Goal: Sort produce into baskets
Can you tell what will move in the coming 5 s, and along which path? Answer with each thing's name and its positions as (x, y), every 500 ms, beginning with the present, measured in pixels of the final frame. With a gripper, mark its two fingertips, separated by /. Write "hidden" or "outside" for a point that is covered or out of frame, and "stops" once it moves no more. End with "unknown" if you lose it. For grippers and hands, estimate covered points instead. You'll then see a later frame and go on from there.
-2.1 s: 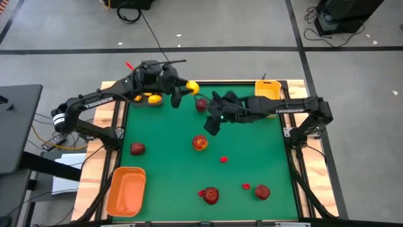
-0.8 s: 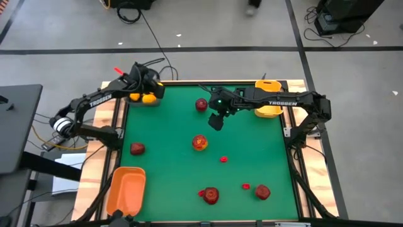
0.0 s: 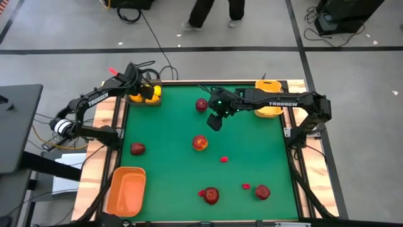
robot's left gripper: (140, 90)/(147, 92) (140, 89)/(148, 91) (138, 91)/(148, 94) (140, 86)/(150, 90) (145, 84)/(154, 87) (168, 96)/(174, 102) (195, 117)/(198, 126) (199, 143)/(201, 152) (190, 145)/(193, 156) (181, 152)/(185, 162) (183, 153)/(187, 163)
robot's right gripper: (208, 119)/(213, 111) (207, 118)/(213, 109) (207, 122)/(212, 113) (208, 124)/(213, 116) (196, 118)/(201, 111) (204, 122)/(210, 114) (226, 146)/(229, 137) (230, 167)/(233, 158) (206, 152)/(210, 144) (199, 143)/(203, 134) (196, 143)/(197, 136)

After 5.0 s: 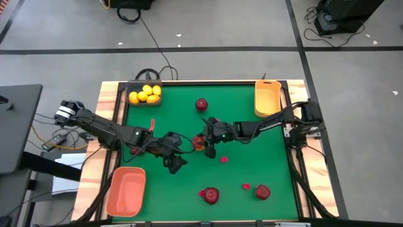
red-yellow apple: (200, 143) (199, 141) (200, 139) (207, 131) (214, 124) (219, 119) hidden hidden hidden hidden hidden
robot's left gripper: (183, 153)/(187, 163) (183, 154)/(188, 163) (183, 153)/(188, 163) (185, 149)/(190, 158) (179, 134)/(181, 143) (181, 116)/(183, 124) (187, 114)/(190, 121) (186, 111)/(190, 117) (186, 113)/(189, 119) (180, 112)/(184, 118) (158, 118)/(161, 124)
robot's right gripper: (196, 143)/(197, 136) (196, 139)/(196, 137) (195, 137)/(195, 137) (196, 127)/(196, 127) (213, 116)/(213, 116) (230, 101)/(230, 101) (260, 91)/(260, 91) (262, 100)/(262, 100) (258, 101)/(261, 101) (255, 98)/(260, 98) (241, 87)/(245, 88)

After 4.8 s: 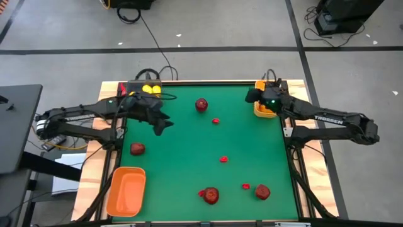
dark red apple: (137, 149) (137, 149) (137, 149) (137, 150) (132, 152) (149, 142) (178, 124) (198, 115) (201, 114) (205, 112) (213, 108)
robot's left gripper: (170, 118)/(173, 124) (149, 124)/(154, 131) (137, 141)/(142, 148) (137, 143)/(143, 150) (133, 147)/(138, 155) (141, 141)/(144, 148) (185, 114)/(188, 121) (200, 104)/(200, 112) (200, 103)/(201, 110) (206, 103)/(207, 110) (197, 94)/(199, 101)
robot's right gripper: (249, 88)/(254, 89) (228, 98)/(230, 98) (217, 118)/(218, 117) (214, 117)/(216, 115) (214, 119)/(216, 116) (214, 118)/(216, 115) (210, 124)/(211, 122) (206, 120)/(206, 112) (200, 118)/(201, 108) (202, 116)/(203, 110) (208, 109)/(211, 104)

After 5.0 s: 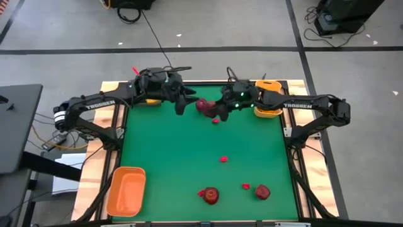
dark red apple: (211, 109) (238, 90) (259, 88) (269, 91) (271, 93) (271, 93) hidden hidden hidden hidden hidden
robot's left gripper: (197, 94)/(199, 100) (195, 94)/(197, 100) (192, 95)/(195, 100) (204, 96)/(207, 102) (202, 98)/(208, 107) (199, 99)/(205, 107) (205, 96)/(209, 104) (200, 86)/(202, 93) (202, 96)/(201, 103) (204, 99)/(203, 107) (208, 100)/(207, 109)
robot's right gripper: (207, 110)/(210, 105) (231, 91)/(238, 88) (254, 86)/(264, 83) (257, 87)/(269, 81) (251, 86)/(262, 80) (248, 87)/(259, 81) (226, 94)/(232, 88) (209, 91)/(211, 82) (207, 98)/(209, 89) (207, 112)/(207, 101) (207, 115)/(207, 106)

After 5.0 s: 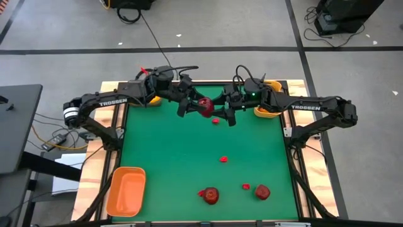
dark red apple: (205, 107) (207, 98) (212, 91) (222, 88) (231, 85) (242, 86) (254, 91) (263, 95) (263, 95) hidden hidden
robot's left gripper: (208, 100)/(207, 109) (204, 92)/(205, 99) (199, 84)/(202, 88) (192, 92)/(195, 96) (188, 103)/(190, 107) (183, 111)/(185, 115) (176, 107)/(177, 111) (172, 108)/(175, 113) (174, 104)/(176, 109) (174, 106)/(176, 111) (182, 102)/(181, 109)
robot's right gripper: (207, 115)/(207, 106) (207, 105)/(209, 97) (211, 90)/(214, 84) (217, 81)/(221, 77) (227, 83)/(233, 79) (241, 87)/(248, 84) (259, 92)/(268, 91) (259, 97)/(269, 98) (258, 93)/(269, 94) (252, 87)/(264, 92) (225, 101)/(234, 102)

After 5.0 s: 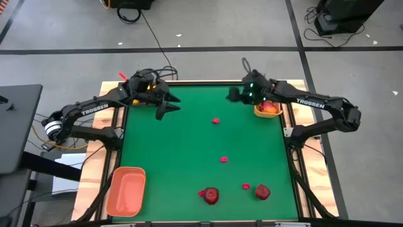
red apple: (211, 195) (211, 195) (211, 195) (211, 195) (211, 195) (212, 195) (216, 189) (216, 175) (211, 154) (209, 131) (210, 116)
robot's left gripper: (181, 102)/(181, 109) (199, 112)/(197, 121) (204, 145)/(201, 154) (208, 171)/(202, 184) (215, 186)/(206, 202) (218, 187)/(209, 203) (221, 183)/(216, 197) (220, 171)/(217, 185) (214, 147)/(212, 163) (210, 124)/(210, 139) (210, 107)/(211, 121)
robot's right gripper: (226, 98)/(235, 100) (221, 133)/(227, 129) (230, 160)/(232, 152) (231, 163)/(233, 153) (232, 165)/(235, 155) (235, 170)/(239, 161) (236, 171)/(239, 162) (237, 171)/(242, 161) (225, 161)/(230, 154) (213, 138)/(220, 134) (209, 117)/(215, 114)

